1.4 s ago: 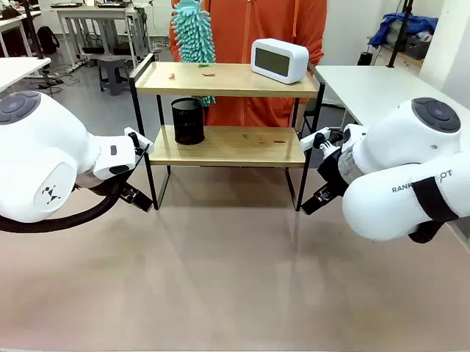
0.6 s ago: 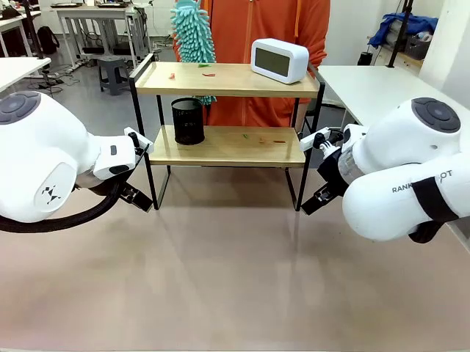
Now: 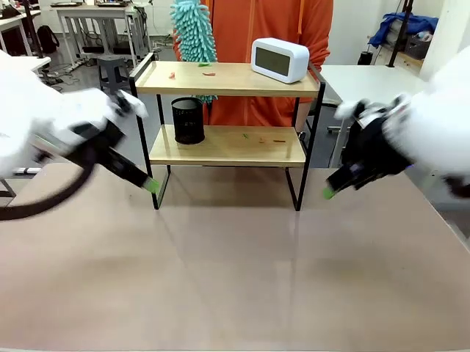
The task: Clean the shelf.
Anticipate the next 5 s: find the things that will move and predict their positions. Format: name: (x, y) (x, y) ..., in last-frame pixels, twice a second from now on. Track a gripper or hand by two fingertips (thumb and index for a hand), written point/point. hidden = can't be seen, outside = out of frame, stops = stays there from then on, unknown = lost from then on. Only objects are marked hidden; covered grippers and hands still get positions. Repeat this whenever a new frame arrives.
turquoise microfiber duster: (193, 32) (163, 40) (133, 47) (103, 55) (100, 70) (97, 81) (98, 81) (98, 81) (99, 81) (100, 79) (98, 75)
hand on the left: (191, 34)/(175, 32) (176, 39)/(162, 42) (162, 44)/(149, 51) (147, 49)/(137, 60) (140, 54)/(132, 65) (135, 57)/(128, 69) (135, 57)/(128, 69) (135, 57)/(128, 69) (135, 57)/(128, 69) (136, 56)/(128, 68) (142, 68)/(134, 81)
robot's left gripper: (158, 194)/(138, 178) (26, 138)/(23, 140) outside outside outside outside (44, 70)/(52, 106) (80, 68)/(88, 104) (90, 81)/(92, 91) (96, 84)/(96, 86) (96, 87)/(97, 92)
robot's right gripper: (352, 189)/(324, 197) (449, 157)/(438, 131) outside outside stops

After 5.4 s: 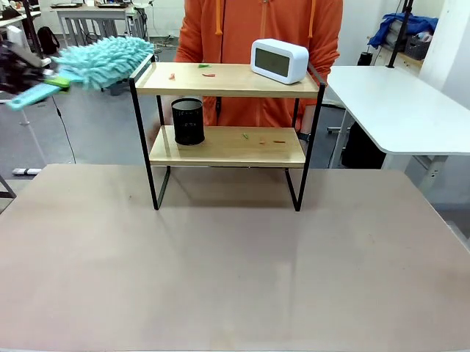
turquoise microfiber duster: (87, 69) (18, 110) (17, 128) (16, 145) (16, 145) (16, 145) (14, 123) (24, 63) (70, 43) (66, 40) (92, 41)
white digital clock: (279, 61) (279, 61) (279, 61) (279, 61) (279, 61) (276, 39) (263, 6) (249, 4) (248, 6) (254, 3) (273, 2)
hand on the right: (297, 153)/(301, 164) (295, 153)/(300, 164) (293, 151)/(297, 162) (291, 150)/(295, 161) (289, 85)/(274, 91) (286, 28)/(264, 31) (274, 2)/(256, 4) (260, 3)/(237, 4) (259, 7)/(236, 9) (267, 2)/(243, 3) (286, 1)/(263, 1)
robot's left gripper: (77, 85)/(78, 89) outside outside outside outside outside outside outside (59, 65)/(55, 67) (37, 66)/(34, 69) (76, 57)/(71, 59)

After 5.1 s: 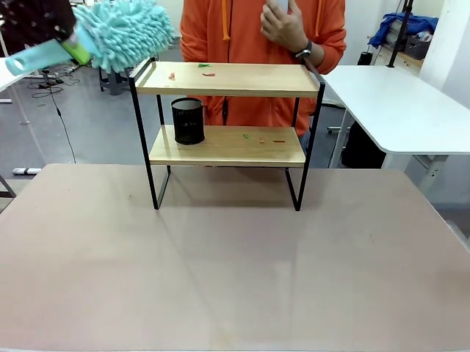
turquoise microfiber duster: (99, 41) (132, 62) (145, 63) (170, 66) (190, 70) (182, 65) (146, 59) (87, 66) (29, 73) (15, 72) (13, 69)
white digital clock: (278, 1) (288, 1) (289, 1) (290, 1) (290, 2) (288, 2) (286, 11) (282, 33) (277, 56) (277, 60) (278, 60)
black mesh pen holder: (188, 121) (188, 121) (188, 121) (188, 121) (188, 121) (188, 121) (188, 121) (188, 121) (188, 121) (188, 121) (194, 111)
small pink scrap: (172, 76) (172, 76) hidden hidden hidden (258, 230) stops
thin red scrap: (209, 75) (209, 75) (209, 75) (226, 80) (261, 142) (286, 226) stops
green scrap: (203, 65) (203, 65) (206, 65) (235, 71) (277, 141) (297, 238) stops
hand on the left: outside (208, 143)/(200, 154) (209, 143)/(201, 154) (209, 143)/(201, 154) (209, 143)/(201, 154) (208, 143)/(200, 154) (208, 143)/(200, 154) (208, 143)/(200, 154) (208, 143)/(200, 154) (207, 129)/(184, 131) (206, 105)/(179, 100)
hand on the right: (291, 1)/(267, 1) (300, 0)/(276, 0) (302, 0)/(278, 0) (303, 0)/(278, 0) (302, 0)/(278, 0) (300, 0)/(276, 0) (295, 6)/(276, 8) (285, 21)/(278, 30) (275, 35)/(279, 51) (291, 94)/(295, 109) (306, 151)/(308, 163)
robot's left gripper: (88, 62)/(83, 64) (119, 80)/(114, 81) (130, 83)/(125, 84) (161, 83)/(156, 84) (163, 88)/(161, 89) (104, 79)/(106, 82) (65, 37)/(67, 41) outside (7, 106)/(4, 109) outside outside

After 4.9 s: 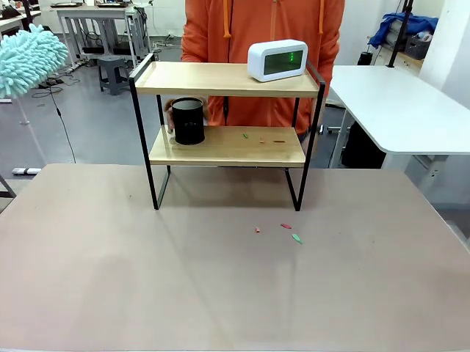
turquoise microfiber duster: (13, 69) (13, 69) (13, 67) (23, 84) (56, 130) (105, 159) (120, 160) (127, 159) (156, 153) (188, 146) (202, 141)
black mesh pen holder: (188, 121) (219, 70) (230, 39) (238, 20) (245, 18) (264, 16) (274, 17) (276, 18) (278, 18) stops
hand on the left: (206, 116)/(168, 109) (206, 62)/(220, 67) (232, 28)/(229, 32) (249, 7)/(234, 11) (255, 5)/(240, 7) (273, 4)/(261, 5) (283, 7)/(272, 8) (285, 7)/(274, 8) (287, 7)/(277, 9) (289, 8)/(279, 10) (290, 9)/(281, 11)
hand on the right: (308, 150)/(310, 163) (295, 153)/(299, 164) (293, 152)/(297, 163) (293, 152)/(297, 163) (296, 153)/(299, 164) (304, 157)/(307, 169) (308, 160)/(312, 172) stops
robot's left gripper: outside outside outside outside outside (66, 198)/(64, 198) (91, 196)/(89, 196) (92, 199)/(90, 199) (142, 173)/(138, 173) (177, 170)/(174, 170) (192, 161)/(187, 162)

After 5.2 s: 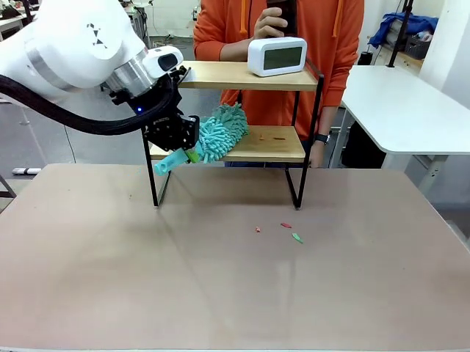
turquoise microfiber duster: (207, 139) (219, 144) (231, 149) (239, 165) (241, 182) (225, 188) (162, 155) (47, 73) (4, 38) (12, 115) (6, 101)
black mesh pen holder: (281, 19) (280, 19) (278, 20) (276, 20) (275, 20) (272, 20) (272, 19) (271, 20) (271, 21) stops
green scrap: (245, 133) hidden hidden hidden (302, 216) stops
small pink scrap: (262, 138) hidden hidden hidden (316, 210) stops
thin red scrap: (279, 139) (280, 140) (281, 141) (300, 179) (319, 216) stops
hand on the left: (291, 10)/(282, 11) (289, 10)/(280, 11) (288, 10)/(279, 11) (287, 10)/(277, 11) (285, 10)/(275, 11) (283, 10)/(273, 12) (282, 10)/(272, 11) (281, 11)/(271, 13) (281, 12)/(271, 13) (281, 13)/(271, 15) (275, 24)/(265, 28)
robot's left gripper: (199, 161)/(195, 162) (207, 164)/(203, 165) (215, 175)/(211, 175) (234, 187)/(230, 186) (208, 204)/(206, 203) (182, 208)/(181, 206) (102, 201)/(104, 200) outside outside outside outside

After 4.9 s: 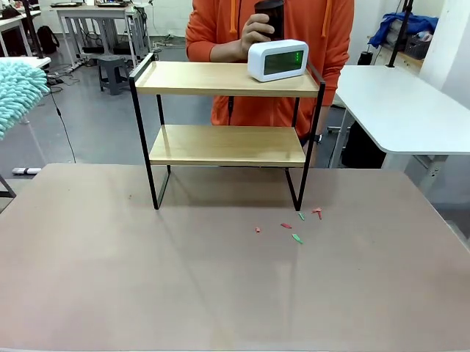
turquoise microfiber duster: (6, 101) (6, 101) (9, 75) (47, 92) (100, 141) (158, 195) (195, 178) (209, 176) (210, 177) (210, 180) (210, 183)
black mesh pen holder: (269, 23) hidden (188, 111) (185, 118) stops
hand on the left: (280, 15)/(269, 18) (253, 59)/(251, 69) (206, 101)/(172, 107) (204, 109)/(175, 108) (206, 125)/(188, 128) (213, 143)/(205, 154) (218, 143)/(210, 154) stops
hand on the right: (305, 160)/(308, 172) (305, 161)/(309, 174) (308, 163)/(312, 175) (309, 163)/(313, 175) (312, 163)/(316, 175) (316, 163)/(319, 175) outside outside outside outside outside
robot's left gripper: outside outside outside outside outside (6, 228)/(16, 234) (62, 205)/(70, 212) (81, 198)/(88, 204) (80, 200)/(88, 206) (83, 200)/(90, 206) (86, 200)/(93, 206)
robot's right gripper: outside outside outside (430, 63)/(440, 6) (435, 68)/(444, 12) (330, 85)/(334, 27) (283, 152)/(284, 95) (297, 188)/(303, 135) (294, 184)/(296, 158) (300, 182)/(301, 176) (301, 183)/(302, 174)

